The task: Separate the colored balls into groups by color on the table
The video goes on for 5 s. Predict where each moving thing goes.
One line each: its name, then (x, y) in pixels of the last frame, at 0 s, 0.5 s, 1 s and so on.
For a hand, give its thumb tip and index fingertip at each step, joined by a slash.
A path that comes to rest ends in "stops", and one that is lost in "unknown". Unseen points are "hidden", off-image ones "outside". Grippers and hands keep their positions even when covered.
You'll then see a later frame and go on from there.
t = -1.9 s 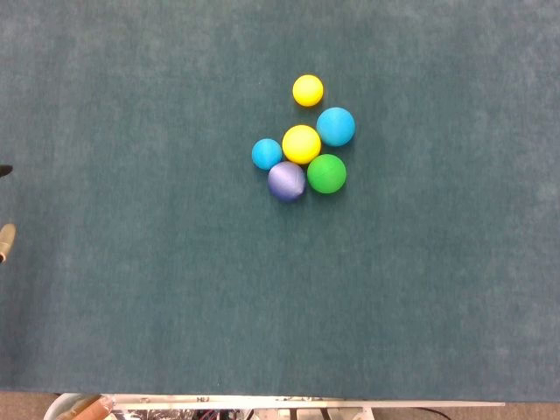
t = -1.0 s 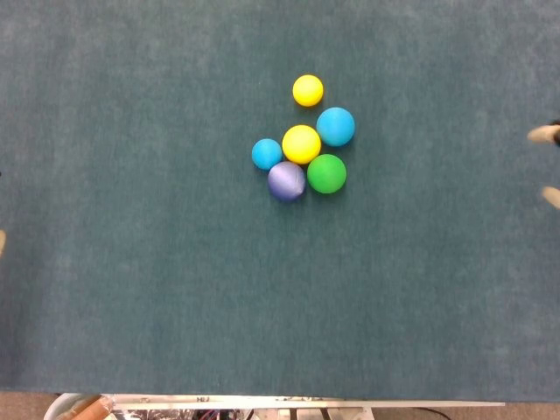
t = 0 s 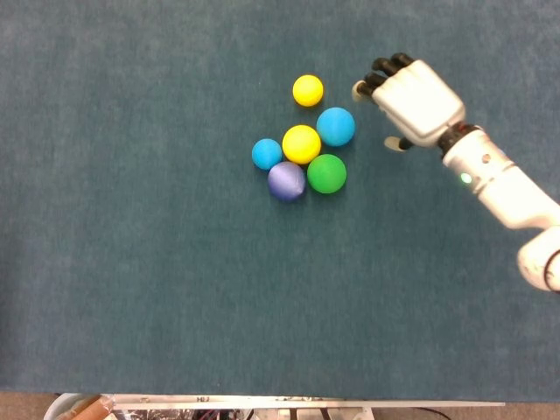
large blue ball: (336, 127) (336, 127) (336, 127) (336, 127) (338, 129) (354, 126) (390, 129) (419, 136) (423, 142) (421, 145) (427, 134)
right robot hand: (388, 142)/(357, 96) (362, 144)/(331, 101) (346, 147)/(314, 106) (344, 150)/(315, 111) (345, 152)/(319, 114) (361, 149)/(335, 109) (397, 151)/(372, 111) (425, 159)/(401, 120) (428, 165)/(403, 126) (428, 167)/(403, 129) (432, 157)/(409, 117)

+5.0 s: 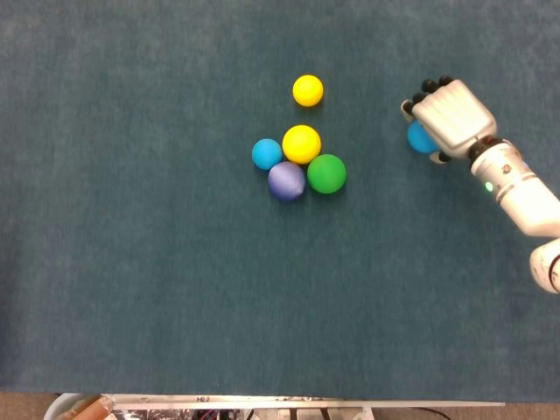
large blue ball: (427, 134) (424, 114) (425, 104) stops
green ball: (326, 174) (326, 174) (326, 174) (326, 174) (326, 174) (326, 174) (328, 176) (343, 186) (363, 201) (372, 208) (379, 213)
right robot hand: (432, 157)/(409, 117) (428, 138)/(406, 96) (429, 129)/(402, 78) (417, 139)/(379, 79) (381, 172)/(330, 120) (359, 201)/(304, 158) (363, 205)/(308, 162) (376, 210)/(322, 167) (387, 214)/(333, 171) (393, 223)/(340, 181) (398, 231)/(352, 196)

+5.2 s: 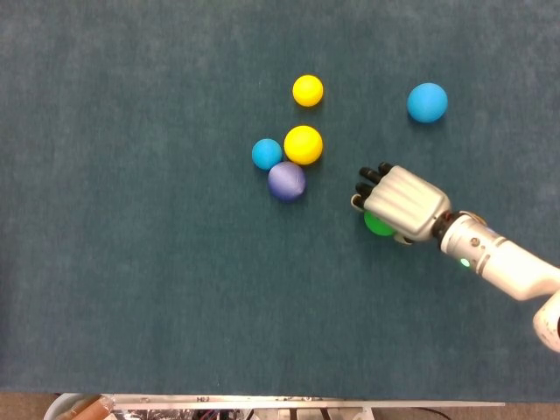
green ball: (383, 216) (376, 245) (381, 260) (387, 256) stops
purple ball: (287, 181) (287, 181) (287, 181) (287, 181) (287, 181) (287, 181) (287, 181) (287, 182) (276, 196) (250, 217) (232, 220)
right robot hand: (396, 237)/(356, 206) (391, 264)/(346, 233) (396, 278)/(347, 248) (403, 276)/(353, 243) (402, 272)/(338, 232) (380, 237)/(316, 188) (347, 213)/(288, 162) (328, 203)/(272, 151) (308, 221)/(249, 170) (301, 230)/(238, 178) (354, 194)/(296, 131)

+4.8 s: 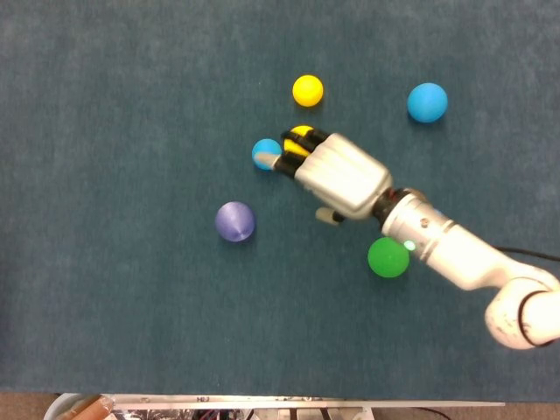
purple ball: (235, 221) (227, 217) (227, 217) (227, 217) (227, 217) (229, 219) (215, 227) (183, 244) (180, 245) stops
left robot hand: outside (45, 241)/(59, 183) (126, 234)/(159, 172) (178, 239)/(218, 192) (202, 240)/(242, 197) (218, 238)/(247, 205) (205, 246)/(232, 211) (172, 265)/(200, 227) (164, 271)/(195, 230) (152, 262)/(182, 218) (99, 242)/(122, 189)
right robot hand: (319, 213)/(257, 157) (405, 165)/(354, 91) (458, 156)/(418, 76) (489, 156)/(454, 73) (505, 155)/(473, 72) (509, 155)/(479, 72) (501, 157)/(470, 74) (488, 162)/(453, 82) (483, 163)/(447, 84) (470, 159)/(430, 80) (412, 158)/(361, 92)

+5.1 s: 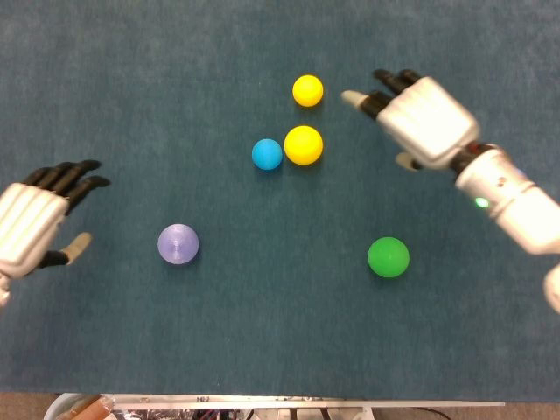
large yellow ball: (304, 145) (304, 145) (304, 145) (304, 145) (304, 145) (298, 131) (291, 120) (289, 117) hidden (288, 116) (288, 116)
left robot hand: (87, 237)/(108, 183) (40, 255)/(52, 197) (21, 262)/(30, 204) (17, 265)/(25, 206) (17, 266)/(24, 207) (17, 269)/(24, 210) (16, 274)/(23, 214) (17, 276)/(24, 217) (19, 276)/(26, 217) (16, 280)/(22, 220) (14, 281)/(20, 222)
right robot hand: (399, 158)/(345, 95) (346, 162)/(287, 106) (326, 164)/(271, 116) (318, 165)/(275, 126) (316, 165)/(276, 125) (310, 151)/(272, 107) (304, 141)/(265, 96) (298, 144)/(255, 95) (284, 161)/(235, 110) (281, 183)/(225, 141) (283, 180)/(231, 141)

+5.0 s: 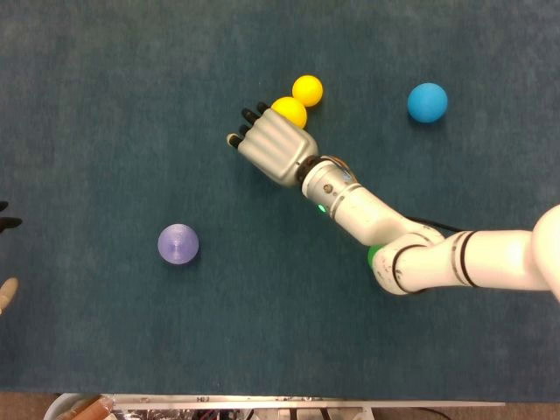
small blue ball: hidden (268, 156) (267, 155) (271, 156) (283, 165) (283, 166) (283, 166) (287, 171) (289, 177) stops
left robot hand: (14, 281)/(20, 222) (19, 281)/(26, 222) (20, 283)/(27, 224) (18, 284)/(25, 226) (25, 284)/(32, 225) (16, 286)/(23, 227) (11, 288)/(17, 229) stops
right robot hand: (283, 180)/(231, 141) (304, 187)/(250, 146) (303, 186)/(248, 143) (306, 188)/(250, 145) (334, 192)/(279, 149) (316, 190)/(262, 151) (301, 189)/(252, 151) (302, 189)/(260, 157) (317, 195)/(270, 161) (318, 201)/(265, 164) (311, 201)/(258, 165)

